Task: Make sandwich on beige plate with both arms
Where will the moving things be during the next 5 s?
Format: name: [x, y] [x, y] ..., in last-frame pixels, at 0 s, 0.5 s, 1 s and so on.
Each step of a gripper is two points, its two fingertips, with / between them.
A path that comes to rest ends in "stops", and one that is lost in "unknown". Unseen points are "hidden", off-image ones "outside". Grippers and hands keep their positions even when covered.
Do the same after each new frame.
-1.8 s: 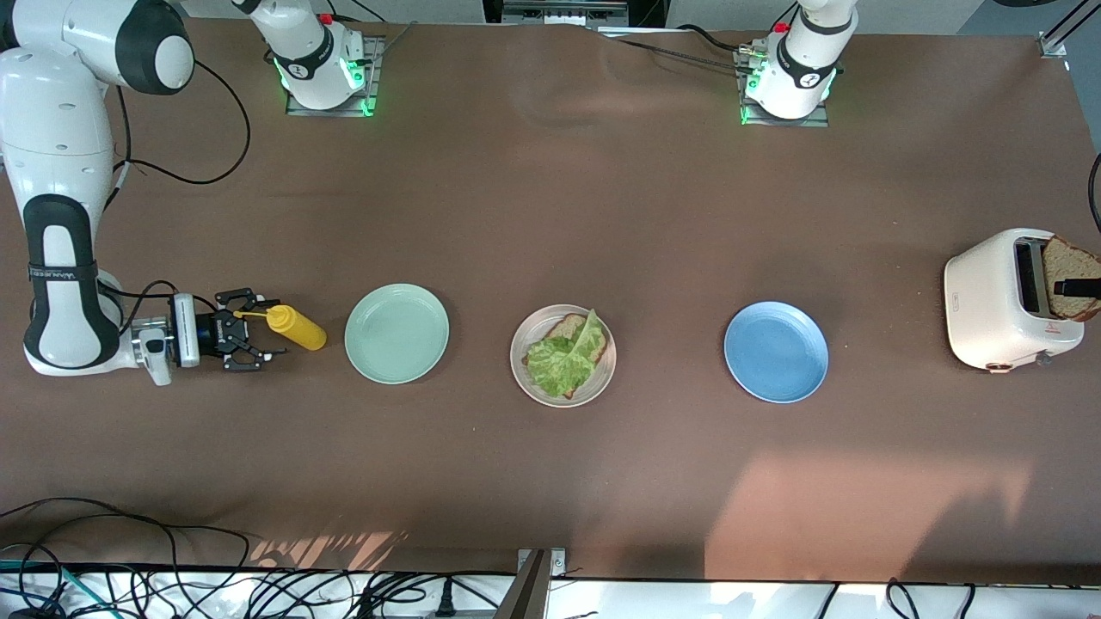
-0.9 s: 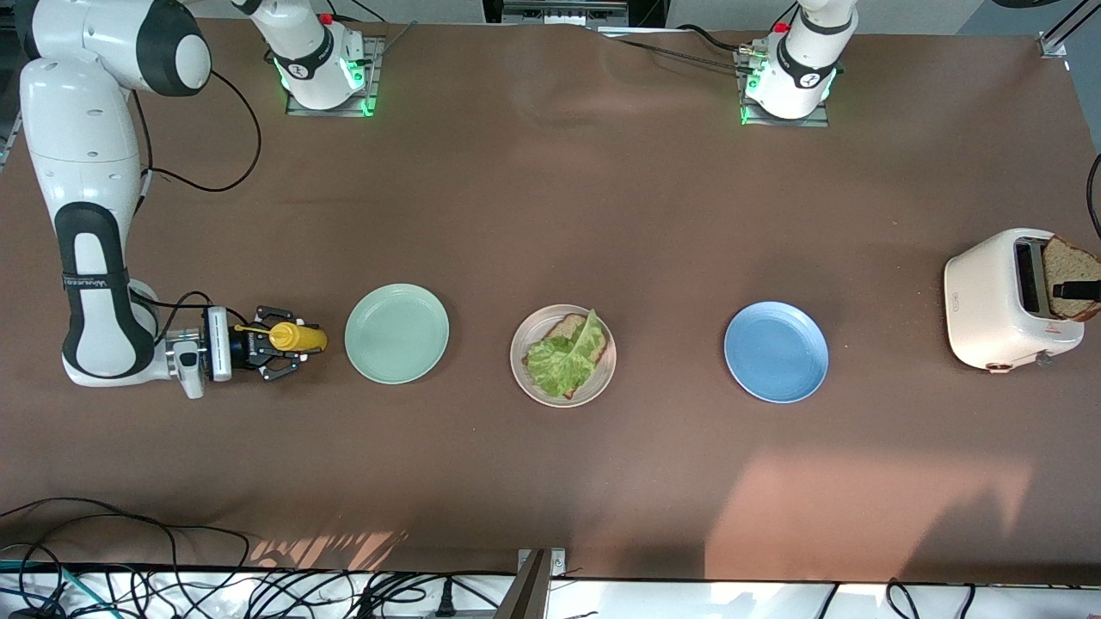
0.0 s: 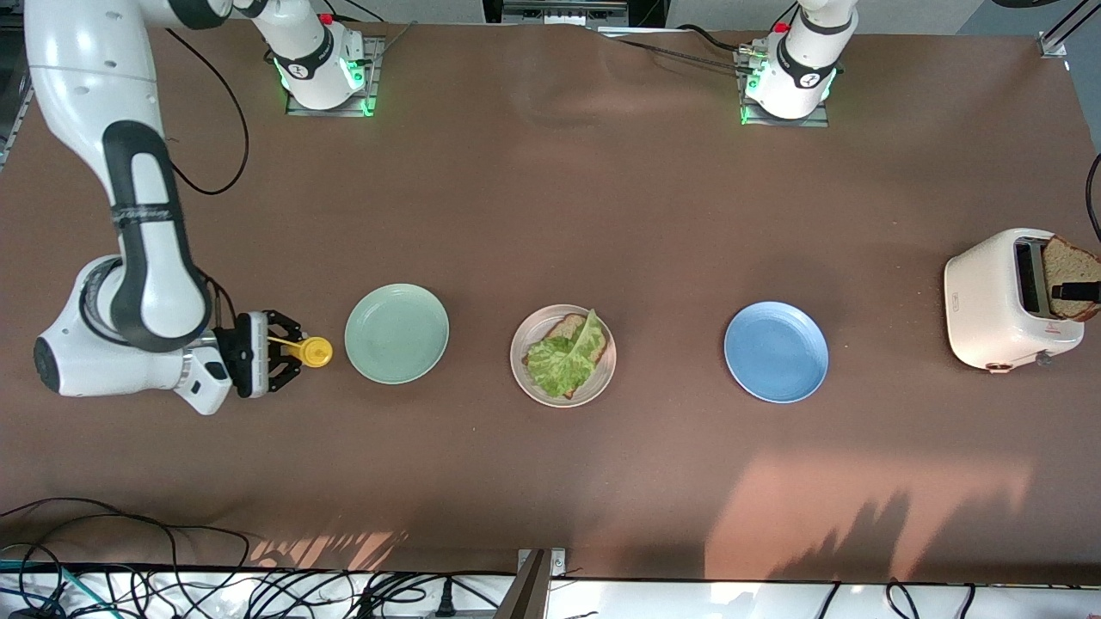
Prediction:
yellow mustard bottle: [310, 352] [365, 348] [426, 334] [440, 329] [459, 327] [461, 330] [460, 331] [458, 332] [420, 342] [353, 353] [282, 344]
toasted bread slice: [1072, 279] [1072, 279] [1072, 279] [1072, 279] [1067, 277] [1070, 277] [1068, 250] [1066, 224] [994, 221] [859, 243] [716, 304]
robot's left gripper: [1066, 283]/outside [1065, 284]/outside [1065, 285]/outside [1065, 285]/outside [1078, 285]/[1095, 285] [1093, 285]/outside outside outside [1026, 232]/[1032, 232] [872, 248]/[877, 246] [737, 318]/[741, 315]
robot's right gripper: [317, 353]/[317, 341] [349, 342]/[351, 331] [388, 330]/[391, 319] [417, 331]/[420, 321] [443, 330]/[446, 320] [442, 333]/[445, 324] [443, 333]/[446, 324] [441, 334]/[443, 325] [401, 348]/[406, 338] [329, 347]/[332, 335] [290, 341]/[289, 330]

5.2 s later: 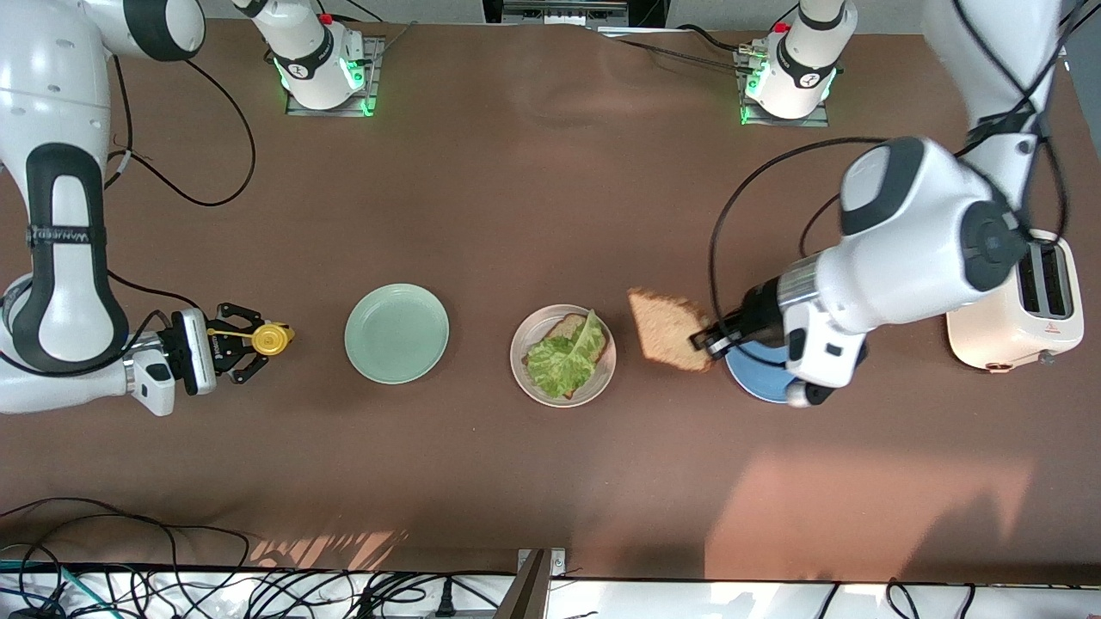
yellow mustard bottle: [268, 339] [291, 337] [294, 332] stops
toasted bread slice: [671, 330] [577, 368] [547, 366] [550, 371] [552, 366] [550, 362] stops
robot's left gripper: [693, 340]/[697, 337] [598, 378]/[601, 375] [562, 374]/[565, 371] [566, 378]/[569, 376] [569, 370]/[573, 367] [573, 353]/[583, 345] [573, 347]/[606, 320] [639, 364]/[675, 333] [756, 353]/[804, 327] [871, 327]/[929, 320] [923, 320]/[984, 327]
robot's right gripper: [289, 338]/[287, 327] [319, 336]/[316, 326] [322, 343]/[316, 321] [297, 357]/[286, 313] [221, 363]/[211, 317] [130, 356]/[137, 302] [97, 331]/[137, 282] [98, 288]/[156, 268] [136, 273]/[196, 265] [139, 254]/[200, 250] [136, 257]/[196, 253]

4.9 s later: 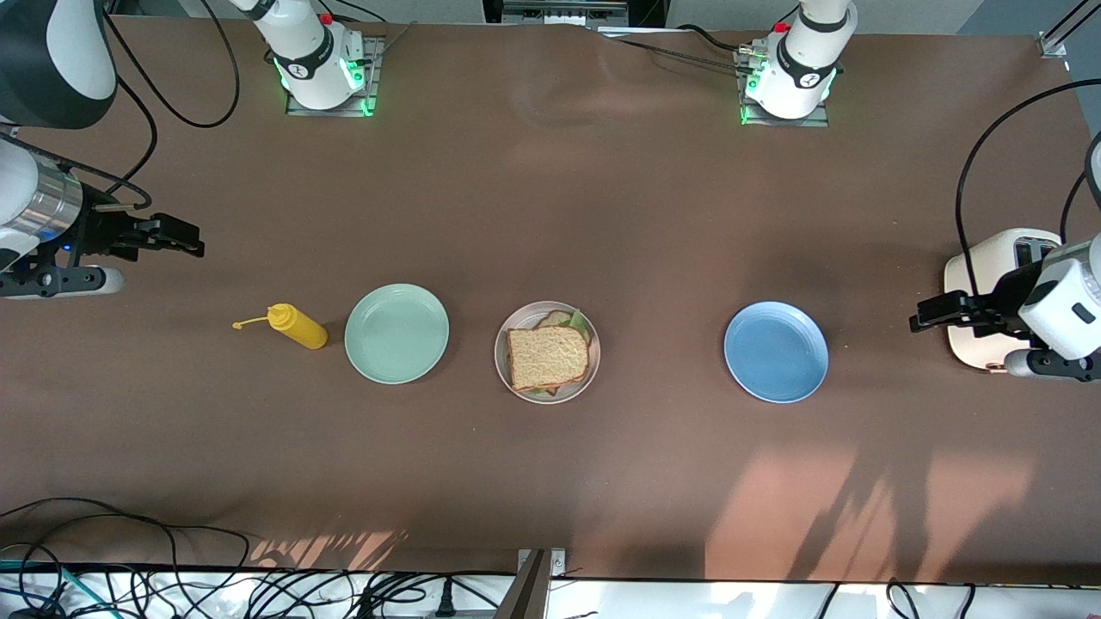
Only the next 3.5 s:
robot's left gripper: [915, 322]/[975, 327] [935, 316]/[1000, 325] [935, 305]/[1000, 315] [925, 296]/[991, 307] stops
robot's right gripper: [137, 255]/[198, 251] [120, 259]/[183, 256] [93, 232]/[159, 229] [101, 230]/[166, 226] [100, 237]/[166, 232] [100, 248]/[167, 240] stops

